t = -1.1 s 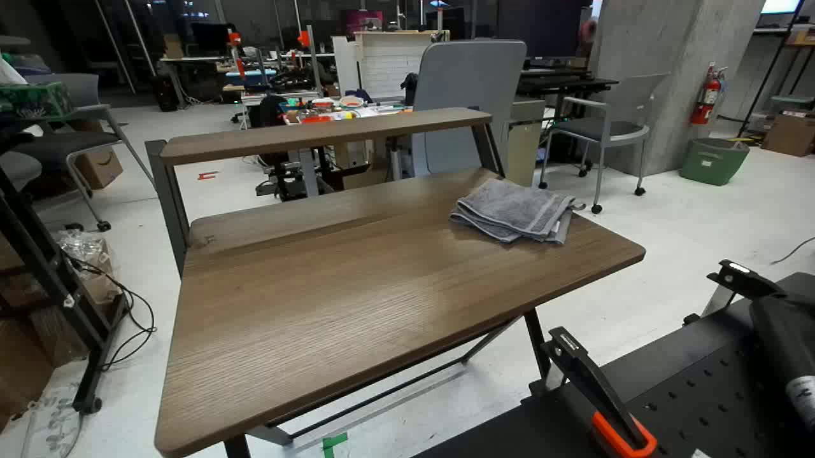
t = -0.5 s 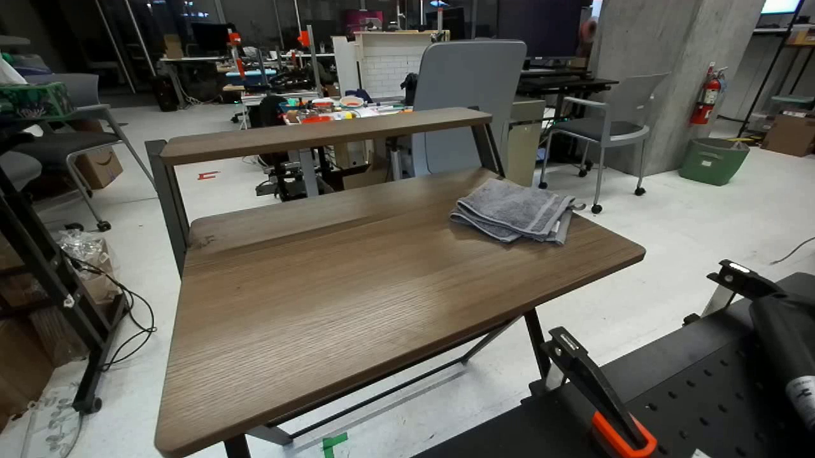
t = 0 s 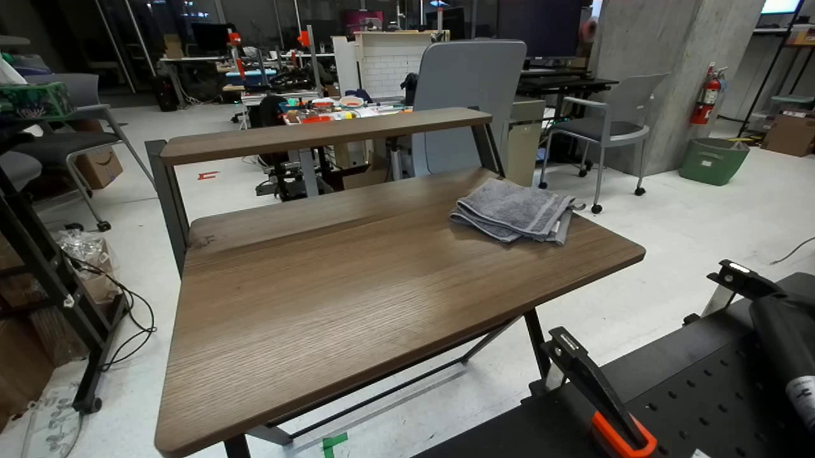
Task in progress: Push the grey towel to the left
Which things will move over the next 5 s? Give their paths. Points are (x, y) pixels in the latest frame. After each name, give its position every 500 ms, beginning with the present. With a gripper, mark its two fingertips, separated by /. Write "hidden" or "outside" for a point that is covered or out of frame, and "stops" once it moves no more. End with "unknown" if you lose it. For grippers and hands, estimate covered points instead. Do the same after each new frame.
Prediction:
grey towel: (514, 211) (514, 211) (514, 211) (514, 211) (514, 211) (514, 211) (506, 213) (493, 215) (453, 223) (409, 232) (377, 237)
gripper: outside outside outside/(688, 4) (643, 84)/(584, 92) (592, 140)/(540, 144) (572, 175)/(528, 182) (563, 197)/(522, 206) (537, 211)/(498, 223) (493, 224)/(455, 243) (451, 228)/(411, 252) (420, 231)/(378, 255)

